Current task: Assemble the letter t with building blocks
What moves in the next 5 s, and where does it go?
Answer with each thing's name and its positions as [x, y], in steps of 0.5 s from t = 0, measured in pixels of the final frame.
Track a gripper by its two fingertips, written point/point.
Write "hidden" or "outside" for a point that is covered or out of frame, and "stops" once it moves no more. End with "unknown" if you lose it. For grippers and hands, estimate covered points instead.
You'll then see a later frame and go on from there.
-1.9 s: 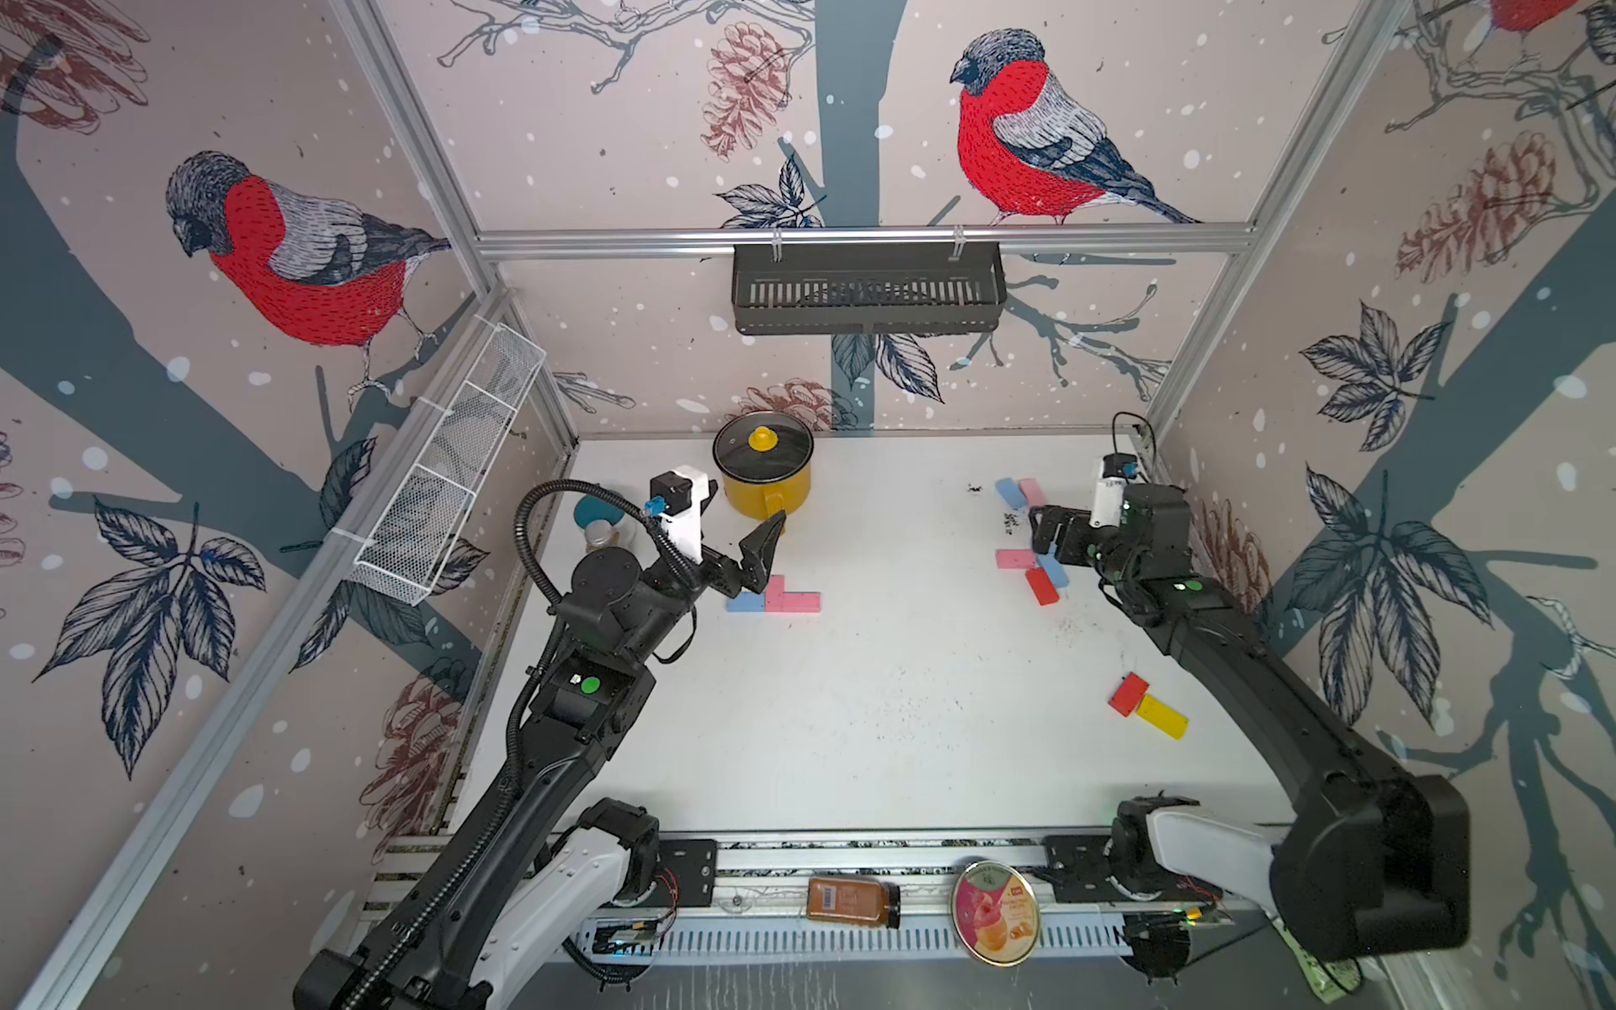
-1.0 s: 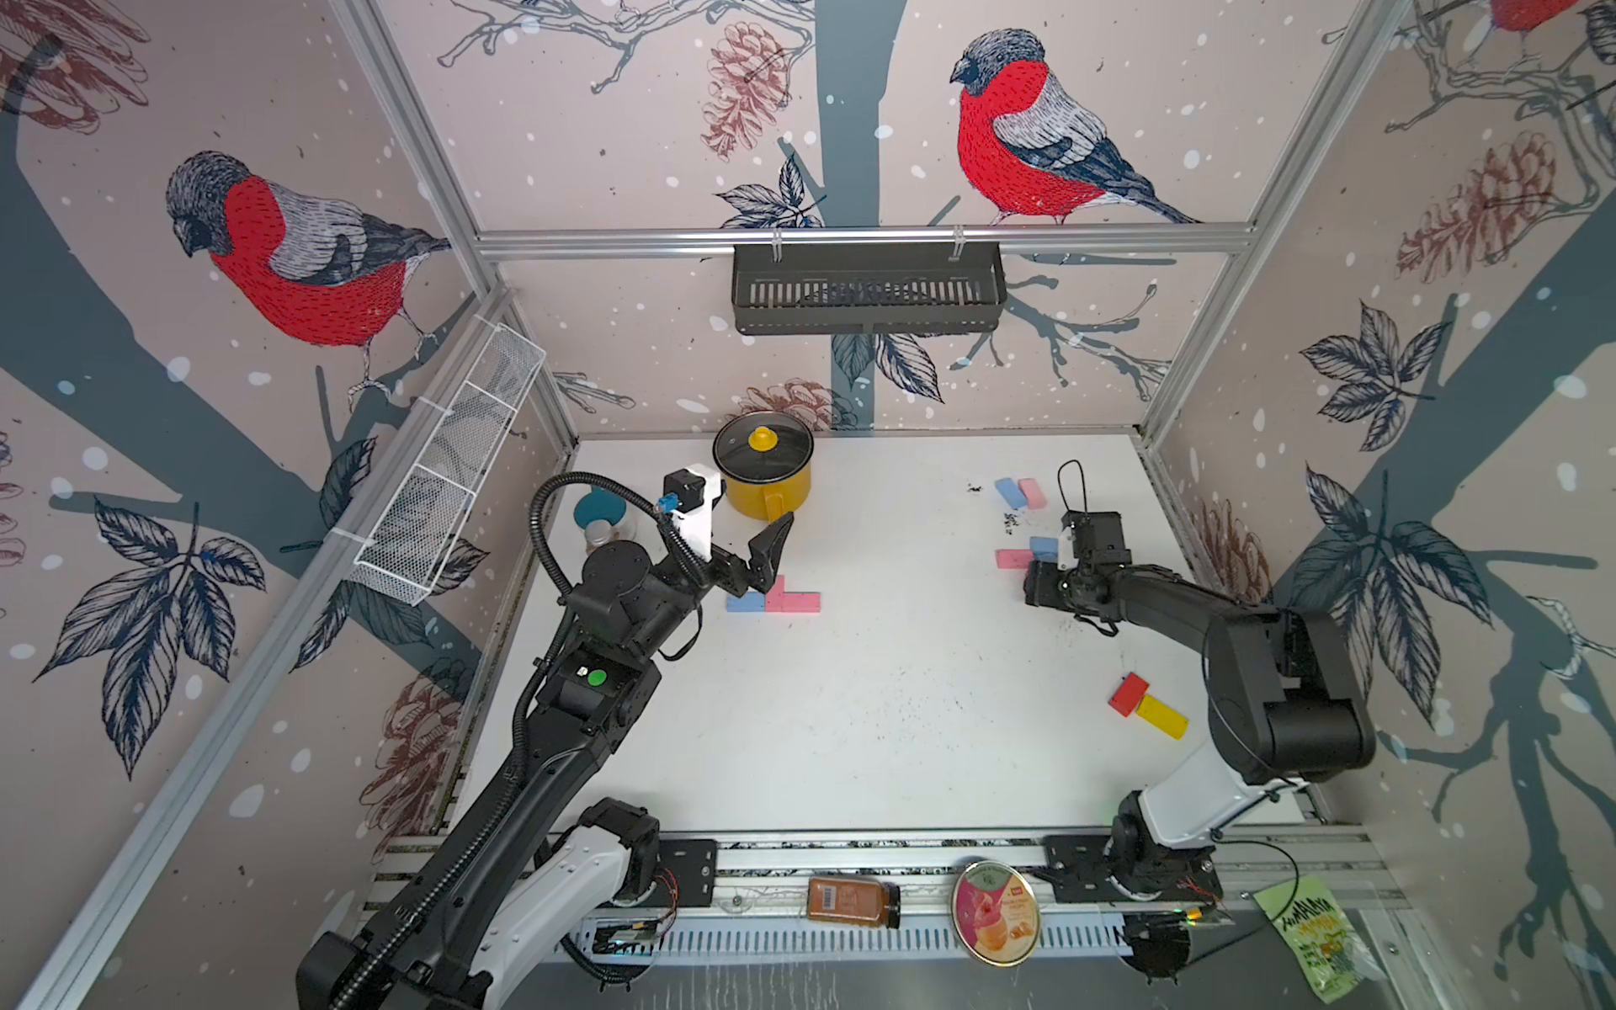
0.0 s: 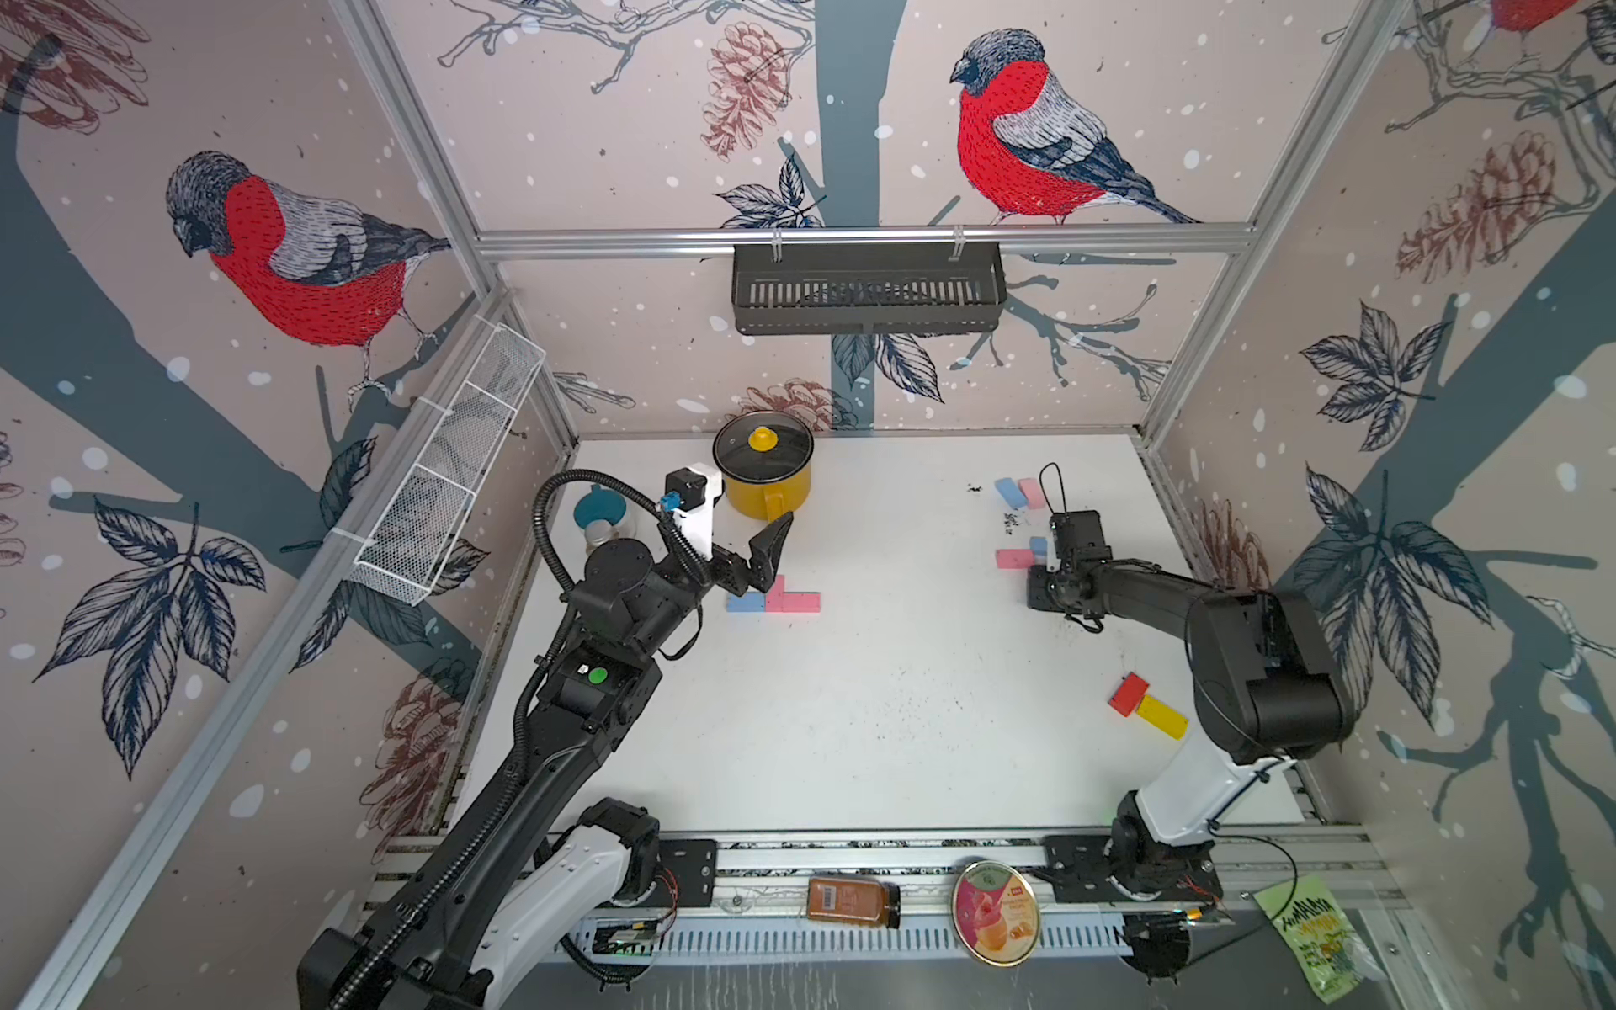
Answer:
red block: hidden [1015, 520] [973, 439] [936, 425] [922, 429] [912, 437] [912, 439] [920, 442] [908, 464] [832, 512] hidden
robot's left gripper: [726, 484]/[790, 515] [739, 491]/[800, 522] [794, 434]/[839, 466] [868, 433]/[885, 467] [892, 432]/[908, 462] [907, 437]/[915, 456] [913, 443]/[917, 455] [922, 444]/[926, 457] [909, 458]/[917, 473] [822, 474]/[841, 478] [769, 592]/[790, 592]
robot's right gripper: [1037, 591]/[1052, 593] [1020, 554]/[1037, 553] [966, 454]/[978, 445] [935, 452]/[937, 442] [924, 454]/[923, 446] [916, 463]/[914, 454] [915, 467]/[912, 457] [918, 468]/[915, 457] [923, 490]/[919, 463] [966, 495]/[986, 473] [972, 513]/[1013, 499]

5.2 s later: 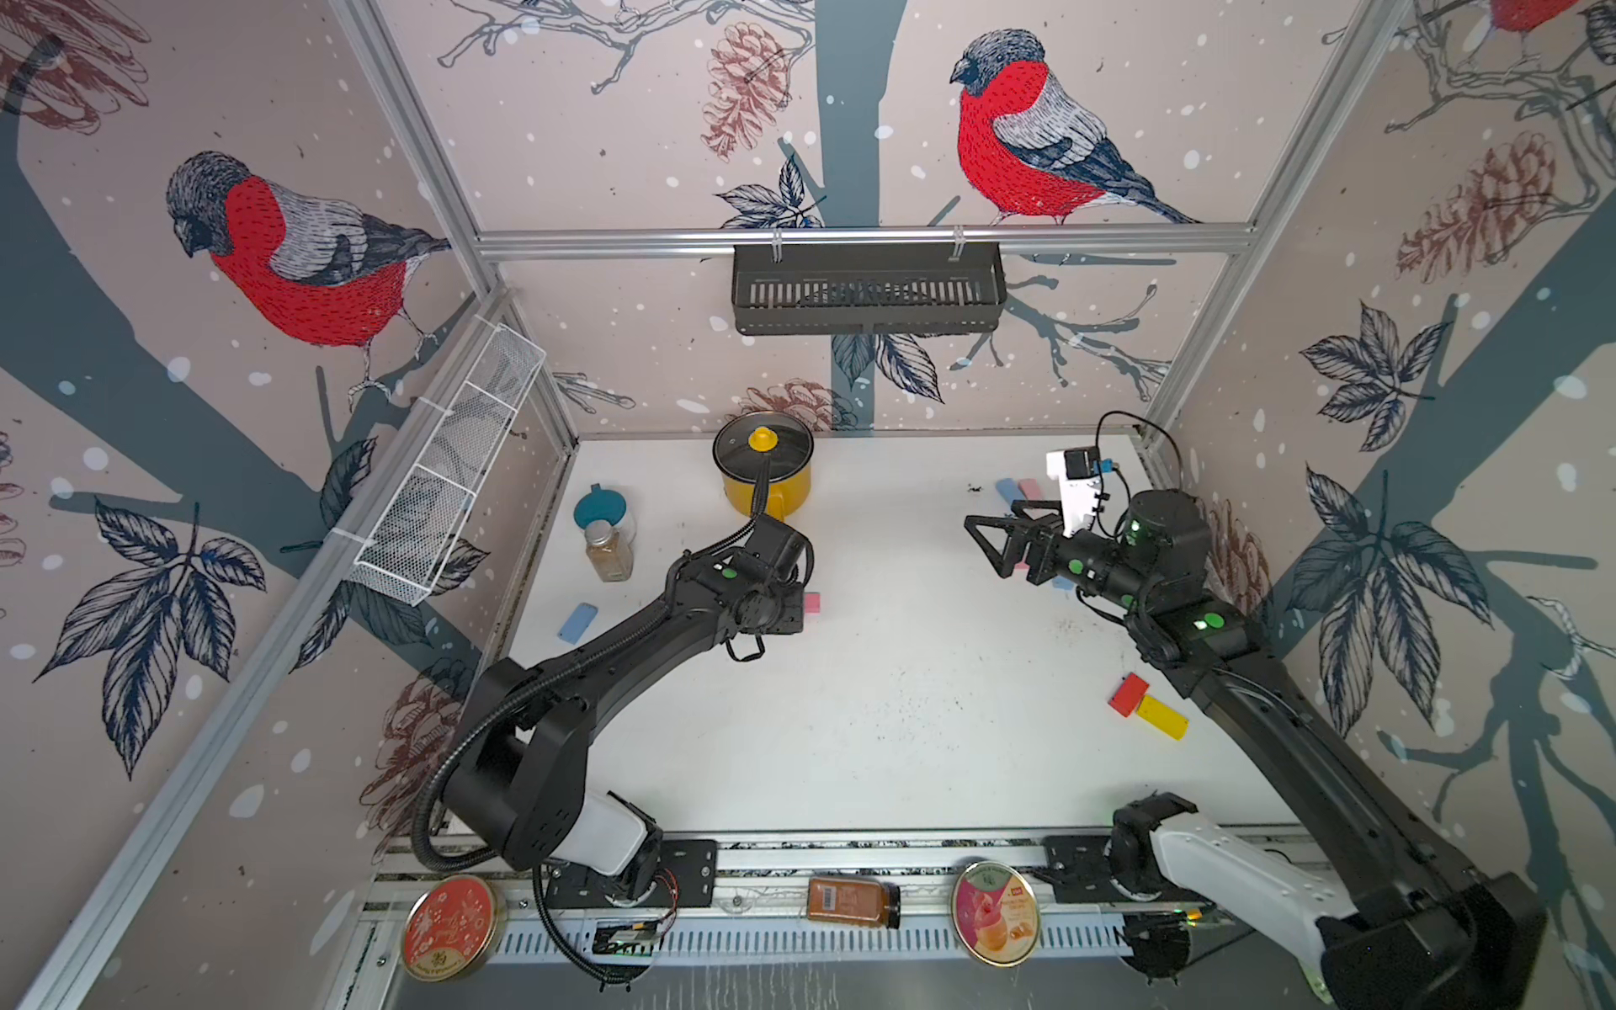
robot's left gripper: [770, 612]/[790, 612] [763, 640]/[784, 641] [756, 644]/[776, 645] [760, 639]/[779, 639] [760, 636]/[780, 636] [760, 637]/[780, 637] [763, 633]/[782, 632] [764, 630]/[783, 629] [761, 630]/[788, 628] [752, 609]/[786, 607] [764, 630]/[789, 631]

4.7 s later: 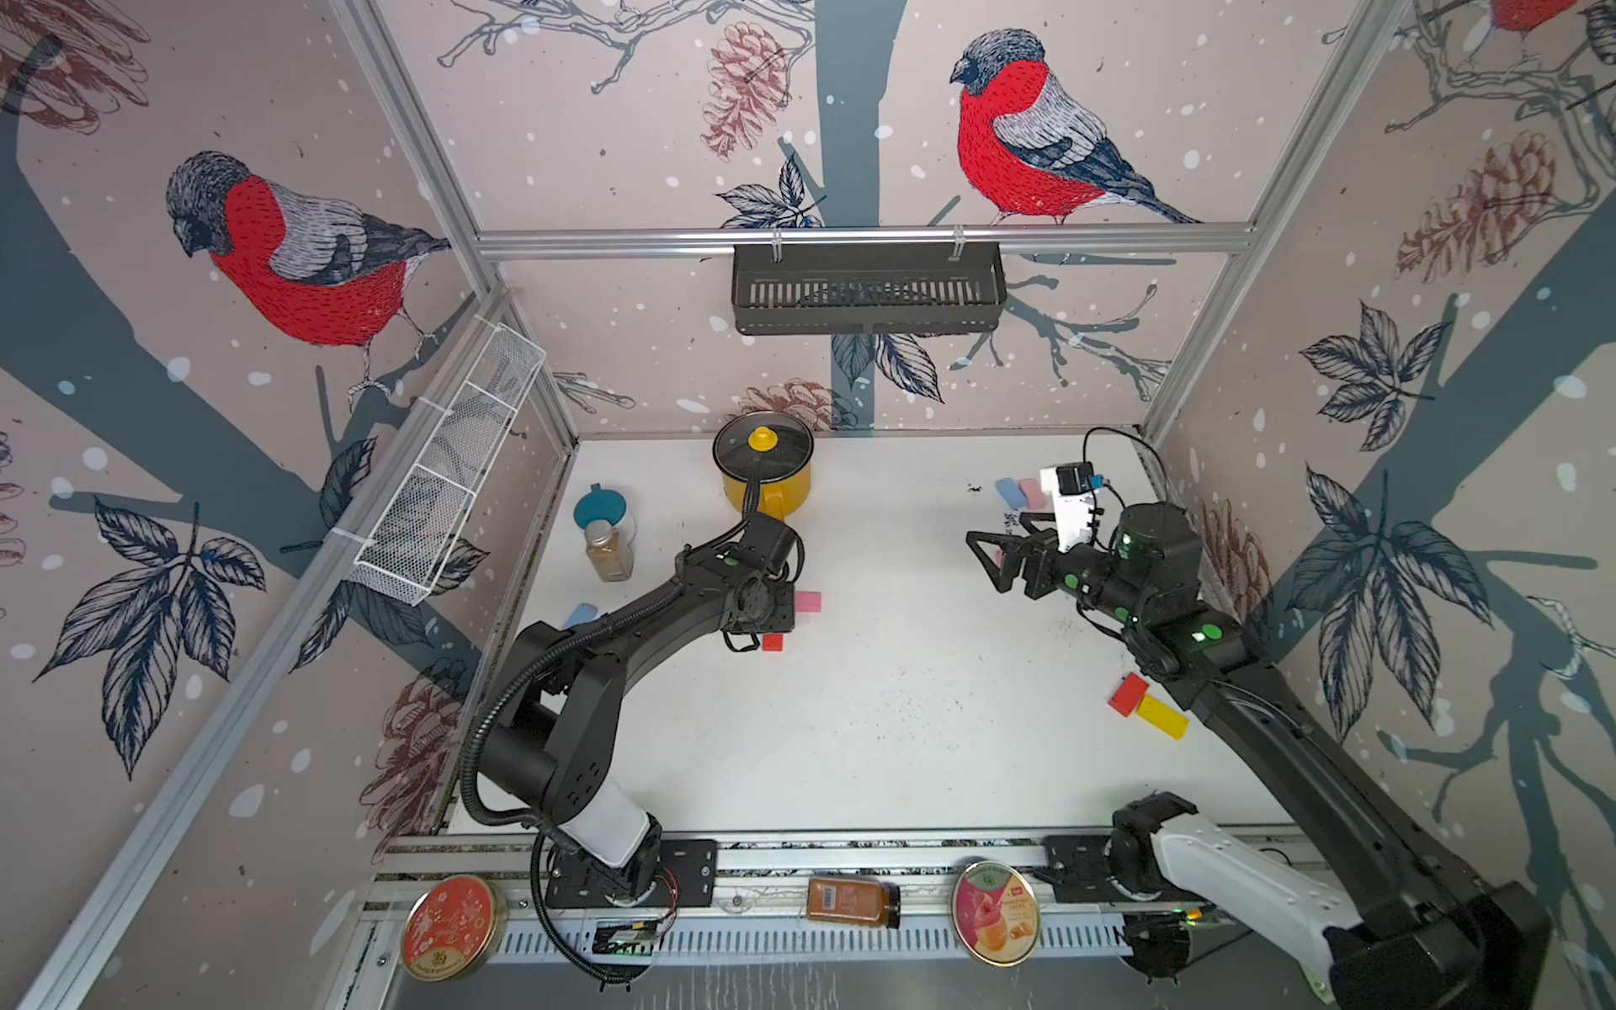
robot's left gripper: [757, 618]/[786, 617] [762, 629]/[787, 630] [760, 630]/[785, 631] [762, 626]/[786, 626] [760, 624]/[783, 625] [761, 624]/[783, 625] [761, 625]/[783, 626] [751, 598]/[787, 597] [705, 601]/[714, 599] stops

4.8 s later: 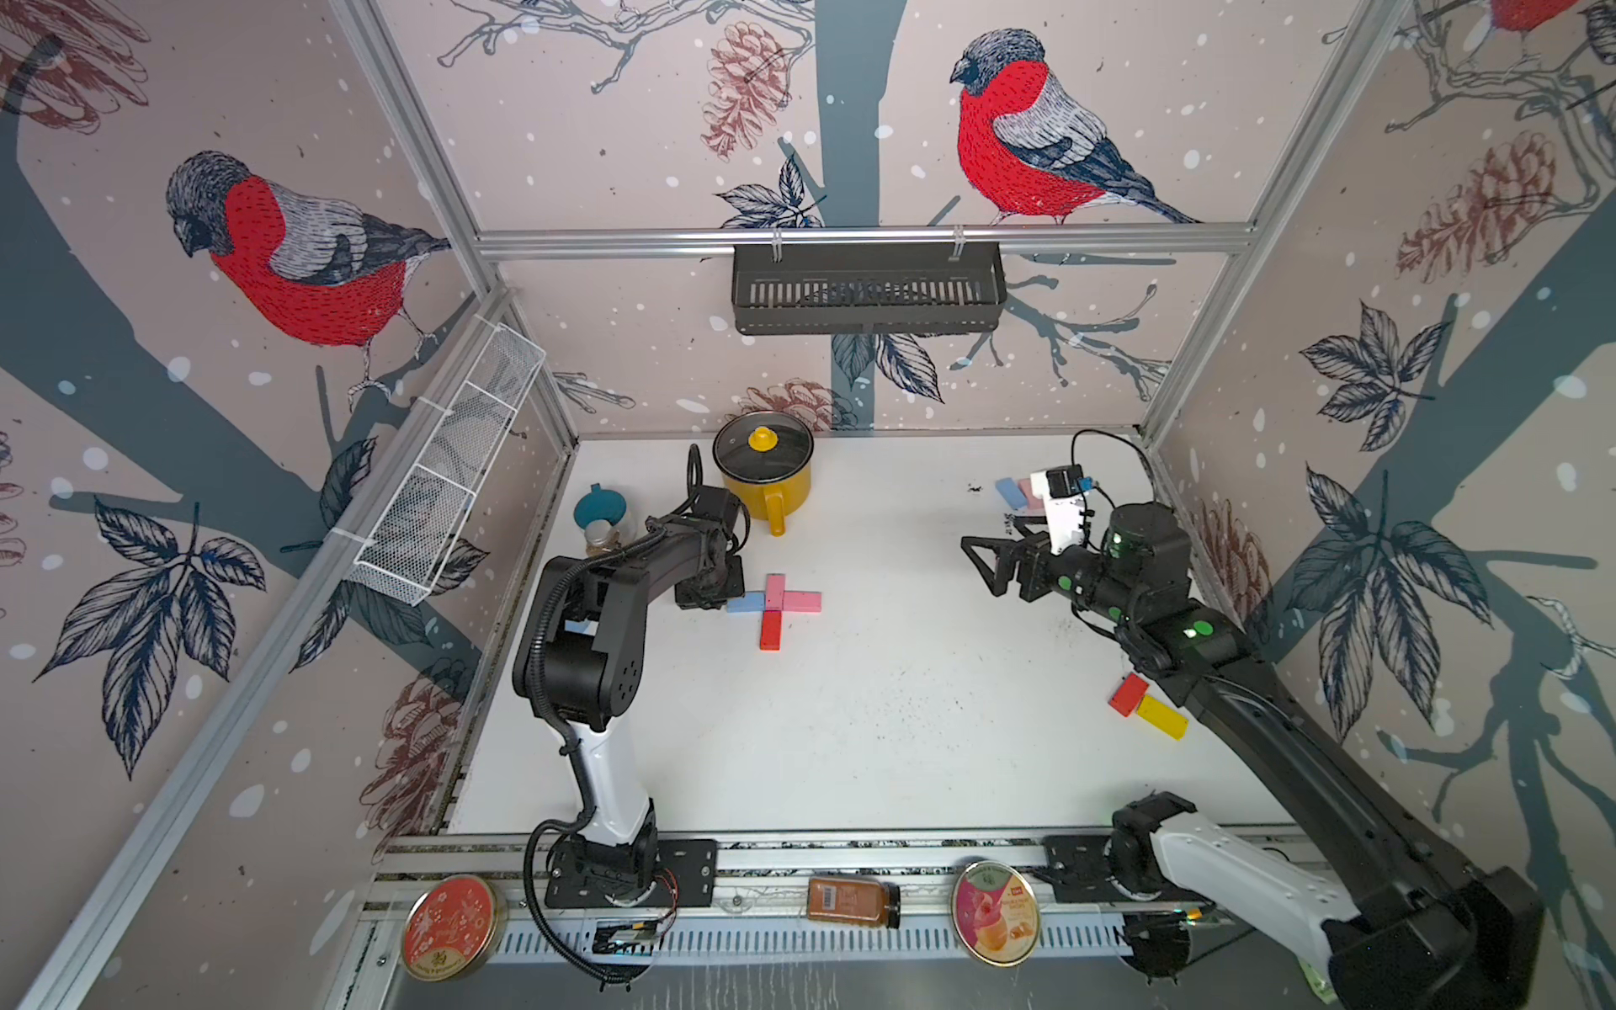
robot's left gripper: [714, 599]/[717, 598] [721, 596]/[724, 596] [725, 595]/[727, 594] [722, 594]/[726, 594] [684, 556]/[715, 549] [647, 486]/[719, 483] [685, 497]/[748, 514] [702, 501]/[759, 522] stops
robot's right gripper: [964, 541]/[1013, 522] [964, 541]/[1013, 522] [964, 541]/[1013, 522] [964, 541]/[1013, 522] [963, 541]/[1014, 525] [998, 537]/[1056, 536] [1039, 555]/[1100, 569] [1054, 565]/[1098, 578] [1052, 570]/[1086, 580] stops

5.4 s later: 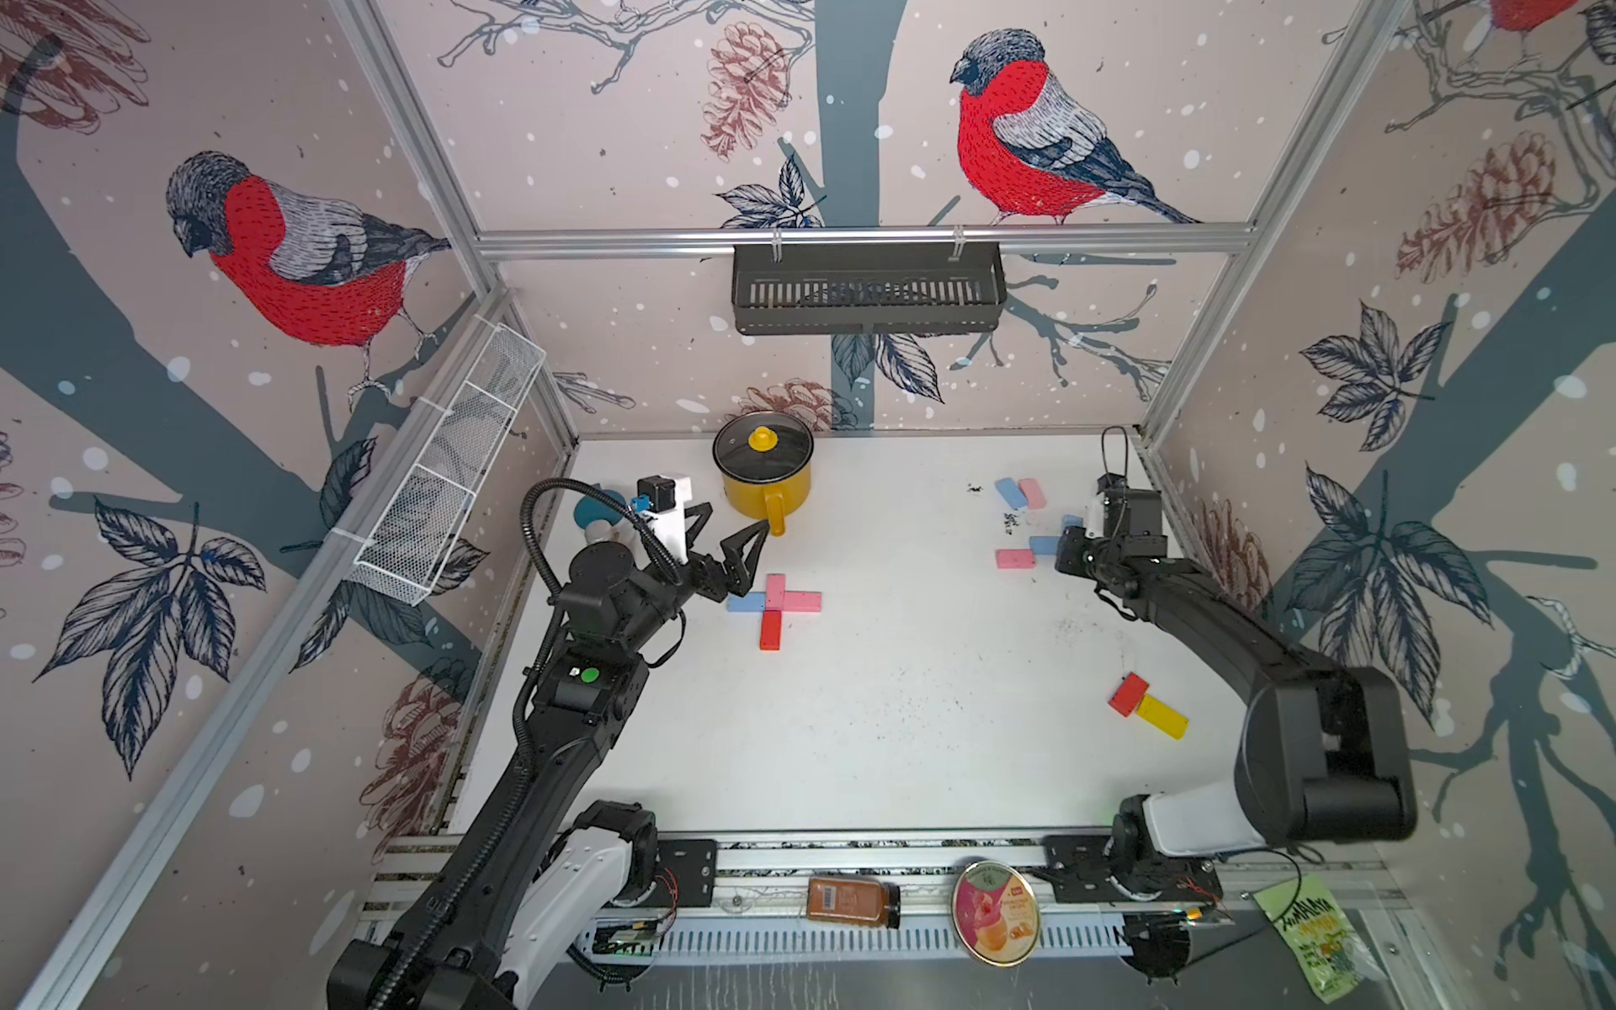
light blue block: [1071, 530] [1000, 490] [972, 490] [956, 484] [946, 486] [943, 489] [937, 490] [930, 490] [852, 522] hidden hidden
robot's left gripper: [713, 507]/[767, 524] [783, 495]/[826, 520] [885, 467]/[908, 501] [918, 462]/[935, 501] [929, 471]/[941, 504] [937, 475]/[944, 496] [946, 486]/[948, 496] [937, 483]/[942, 497] [845, 506]/[863, 510] [772, 628]/[791, 629] [757, 676]/[776, 678]
robot's right gripper: [1061, 542]/[1079, 546] [994, 509]/[1006, 502] [972, 511]/[975, 496] [960, 506]/[958, 491] [949, 508]/[947, 496] [947, 513]/[945, 501] [944, 515]/[942, 501] [952, 528]/[956, 487] [991, 514]/[1021, 492] stops

